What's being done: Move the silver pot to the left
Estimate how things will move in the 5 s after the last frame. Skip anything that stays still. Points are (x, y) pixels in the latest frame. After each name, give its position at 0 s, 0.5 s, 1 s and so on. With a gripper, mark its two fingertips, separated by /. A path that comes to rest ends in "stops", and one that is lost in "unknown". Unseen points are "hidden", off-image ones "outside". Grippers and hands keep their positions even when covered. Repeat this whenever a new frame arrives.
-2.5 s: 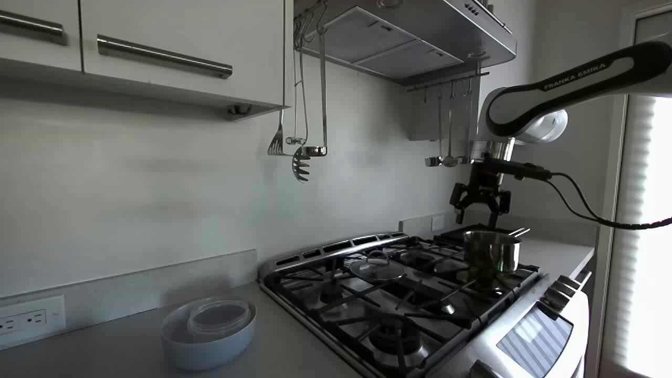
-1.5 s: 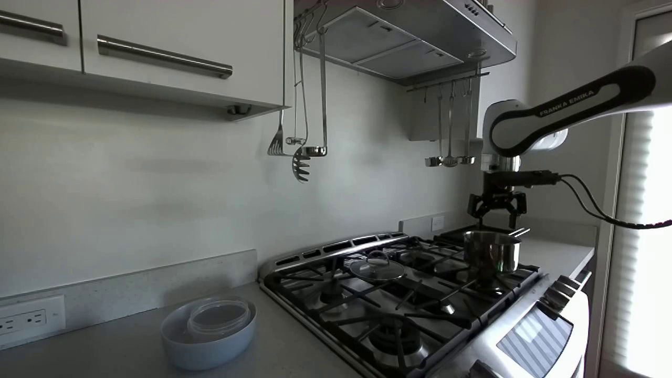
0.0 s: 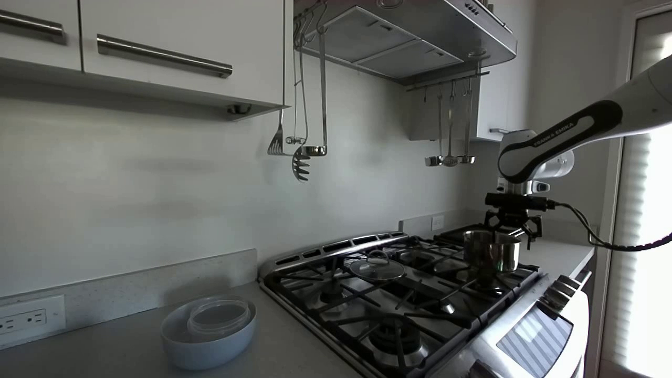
silver pot: (492, 251) (492, 251) (490, 252) (485, 254) (477, 256) (468, 259) (464, 262) (461, 265) (459, 266) (454, 271) (447, 277)
gripper: (527, 248)/(495, 243) (520, 257)/(502, 253) (515, 258)/(512, 257) (514, 258)/(512, 257) (501, 258)/(500, 258) (496, 260)/(494, 260) (492, 266)/(490, 266) (492, 266)/(490, 266) (490, 268)/(488, 267) (487, 272)/(485, 272) (480, 279)/(478, 279)

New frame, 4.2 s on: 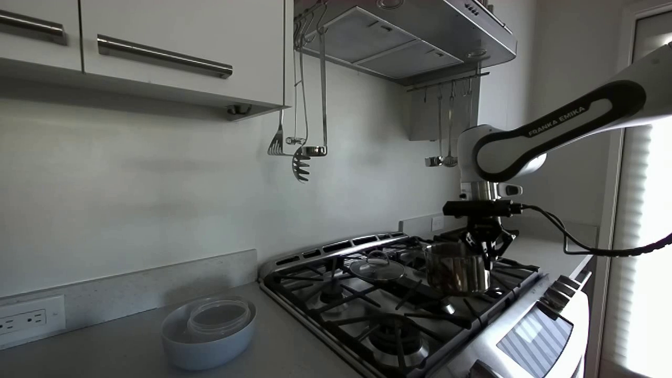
silver pot: (458, 267) (451, 274) (446, 278) (443, 281) (438, 283) (431, 287) (430, 288) (423, 288) (419, 289) stops
gripper: (489, 269)/(487, 268) (484, 276)/(482, 275) (478, 280)/(476, 280) (477, 282)/(475, 281) (474, 285)/(472, 285) (466, 290)/(464, 290) (465, 292)/(462, 292) (459, 293)/(457, 292) (449, 296)/(447, 295) (456, 301)/(434, 295) (459, 274)/(421, 264)

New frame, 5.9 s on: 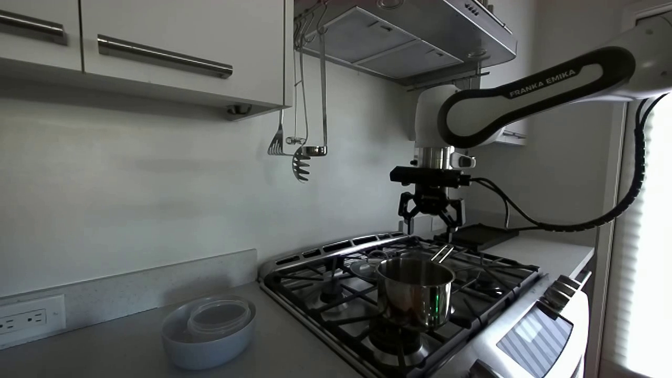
gripper: (447, 241)/(412, 233) (431, 234)/(399, 226) (411, 235)/(382, 231) (397, 235)/(370, 235) (391, 234)/(367, 234) (388, 237)/(372, 242) (387, 239)/(372, 245) (389, 246)/(380, 255) (384, 252)/(378, 261) (376, 256)/(375, 258) (375, 254)/(374, 256)

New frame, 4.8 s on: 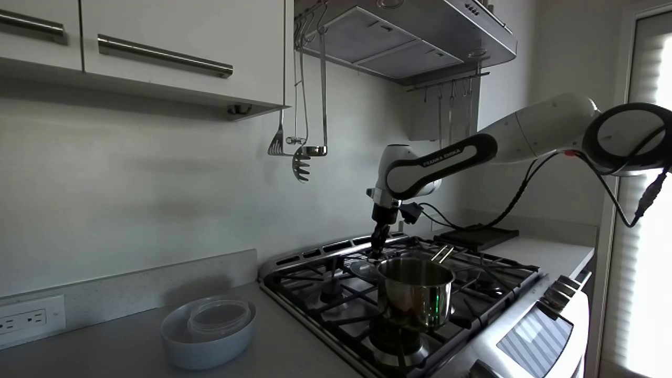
glass pot lid: (377, 268) (371, 246) (367, 228) (368, 218) (384, 226) (391, 232) (390, 231) (393, 236) (398, 245) (402, 251) (406, 257)
gripper: (376, 256)/(375, 258) (372, 240)/(370, 241) (367, 214)/(366, 215) (366, 204)/(366, 205) (381, 211)/(382, 212) (389, 218)/(390, 219) (386, 216)/(387, 217) (396, 216)/(397, 218) (396, 228)/(396, 230) (398, 234)/(399, 236) (400, 240)/(400, 243)

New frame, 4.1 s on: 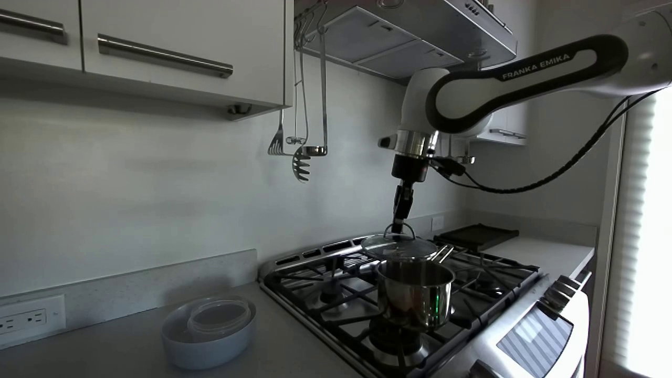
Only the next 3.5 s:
glass pot lid: (399, 246) (403, 252) (406, 258) (409, 264) (411, 266) stops
gripper: (396, 229)/(396, 231) (399, 234)/(399, 236) (401, 241)/(401, 243) (406, 247)/(406, 249) (409, 247)/(408, 250) (411, 248)/(410, 251) (411, 248)/(410, 253) (411, 218)/(409, 229)

